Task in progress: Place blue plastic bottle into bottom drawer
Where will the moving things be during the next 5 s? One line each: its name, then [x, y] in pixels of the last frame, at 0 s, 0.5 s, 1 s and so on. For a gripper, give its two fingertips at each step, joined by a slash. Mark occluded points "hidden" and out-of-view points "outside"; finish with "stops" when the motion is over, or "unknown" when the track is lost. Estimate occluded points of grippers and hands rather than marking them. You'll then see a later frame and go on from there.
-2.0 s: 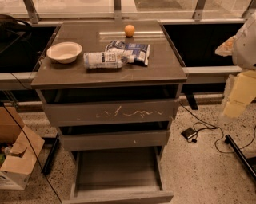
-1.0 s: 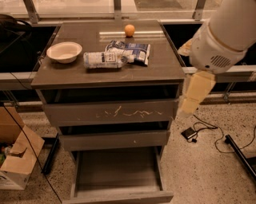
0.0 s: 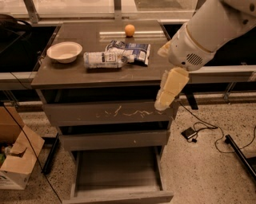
robot gripper with yellow fingers: [159, 108]/[159, 53] [140, 99]/[140, 49] [127, 91]/[125, 46] [117, 86]/[115, 43] [112, 80]/[110, 41] [106, 78]/[106, 40] [100, 76]/[101, 40] [100, 74]/[101, 46] [101, 71]/[102, 53] [103, 72]/[104, 54] [103, 72]/[104, 54]

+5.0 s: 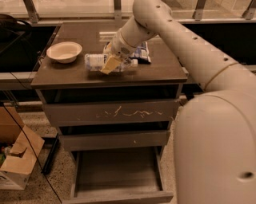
clear plastic bottle with blue-white label: [109, 63] [115, 61] [119, 77] [120, 92] [116, 99] [114, 123] [113, 141] [113, 145] [112, 148] stops
robot gripper with yellow fingers: [103, 72]/[104, 54] [109, 73]/[106, 51] [114, 90]/[109, 67] [114, 105]/[109, 82] [111, 112]/[105, 89] [108, 135]/[105, 114] [107, 151]/[106, 132] [107, 155]/[106, 136] [107, 158]/[106, 139] stops

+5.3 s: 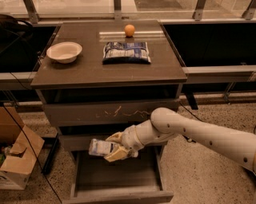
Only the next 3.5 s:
clear plastic bottle with blue-white label: [112, 150] [114, 154] [114, 157] [116, 159] [120, 165] [123, 171] [125, 175] [125, 174]
robot gripper with yellow fingers: [106, 159]/[106, 141] [109, 163]/[108, 146] [110, 165]/[109, 149] [112, 167]/[111, 151] [116, 172]/[117, 157] [119, 177]/[121, 164] [121, 180]/[124, 168] [121, 179]/[124, 167]

